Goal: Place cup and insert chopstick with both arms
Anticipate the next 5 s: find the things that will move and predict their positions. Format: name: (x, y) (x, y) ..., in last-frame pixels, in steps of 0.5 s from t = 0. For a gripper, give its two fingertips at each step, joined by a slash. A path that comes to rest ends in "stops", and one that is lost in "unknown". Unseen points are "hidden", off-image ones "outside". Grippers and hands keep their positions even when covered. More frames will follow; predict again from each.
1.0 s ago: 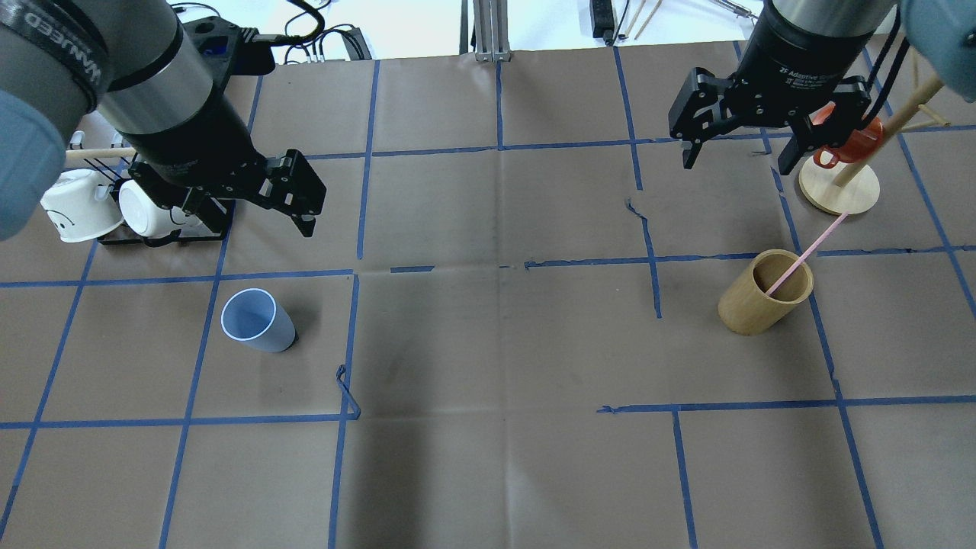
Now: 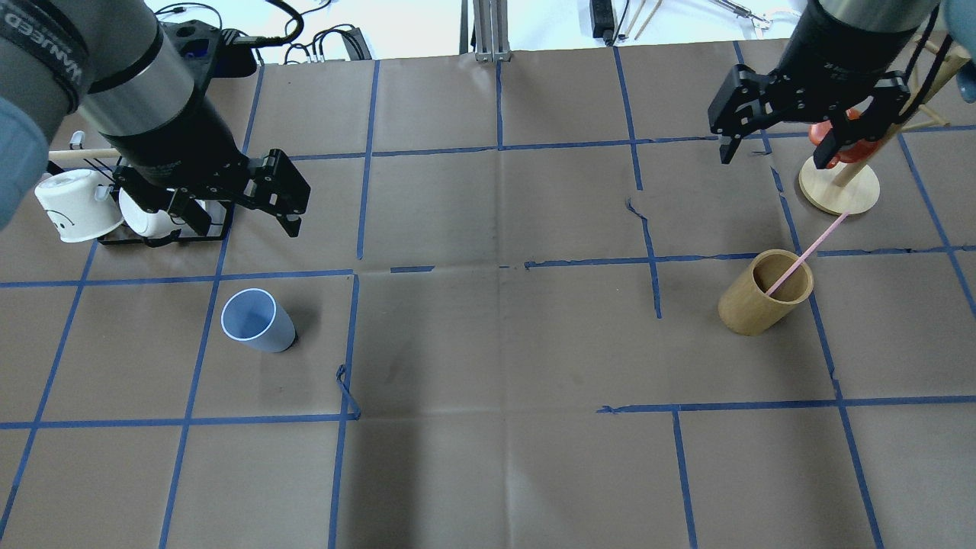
light blue cup: (258, 320) (258, 320) (258, 320) (257, 317) (256, 306) (358, 245) (460, 231) (480, 239) stops
pink chopstick: (799, 262) (799, 262) (799, 262) (798, 263) (795, 265) (805, 270) (829, 277) (830, 262) (819, 228) (807, 193) (738, 166)
tan bamboo holder: (766, 291) (766, 291) (766, 291) (766, 291) (766, 291) (780, 298) (822, 318) stops
robot's left gripper: (212, 229)/(294, 229) (193, 239)/(266, 237) (228, 299)/(287, 297) (256, 321)/(293, 320) (278, 302)/(281, 302) (387, 230)/(390, 230) (485, 218)/(487, 218) (500, 229)/(502, 228) (493, 239)/(515, 235) (458, 204)/(517, 197) (324, 170)/(397, 171)
robot's right gripper: (728, 157)/(814, 163) (829, 147)/(914, 156) (819, 178)/(896, 185) (805, 223)/(878, 229) (810, 231)/(871, 236) (830, 232)/(845, 233) (838, 229)/(843, 229) (848, 211)/(853, 212) (867, 166)/(873, 166) (832, 110)/(839, 110) (744, 79)/(751, 79)

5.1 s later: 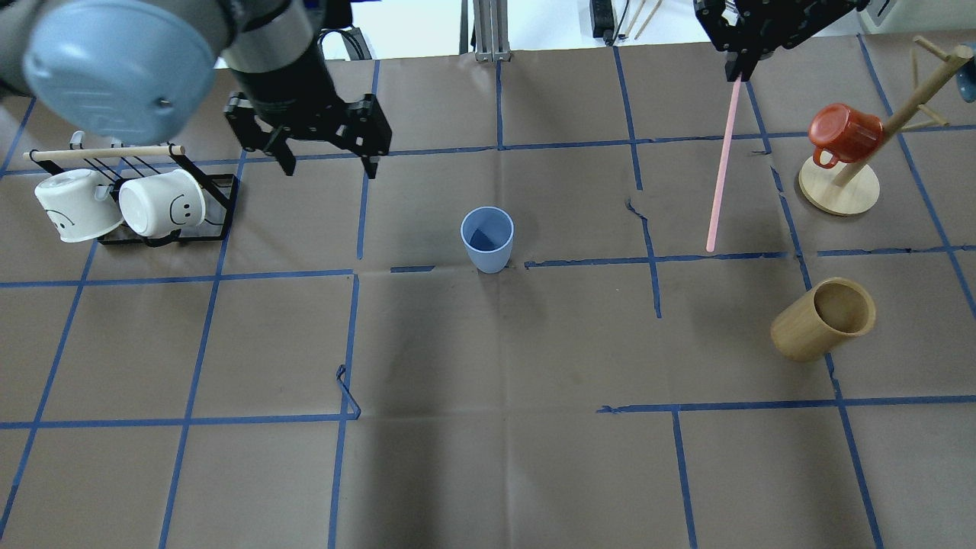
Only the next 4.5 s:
pink chopstick: (724, 162) (639, 139) (530, 121) (493, 141) (484, 165) (477, 193) (470, 204) stops
robot's left gripper: (298, 171)/(372, 173) (228, 173)/(307, 175) (227, 183)/(307, 185) stops
robot's right gripper: (733, 75)/(740, 75) (665, 44)/(671, 44) (536, 44)/(541, 45) (491, 69)/(496, 69) (494, 101)/(498, 102) (491, 115)/(500, 116) (483, 94)/(533, 99) (585, 59)/(662, 63) (676, 95)/(762, 101) (686, 115)/(771, 123)

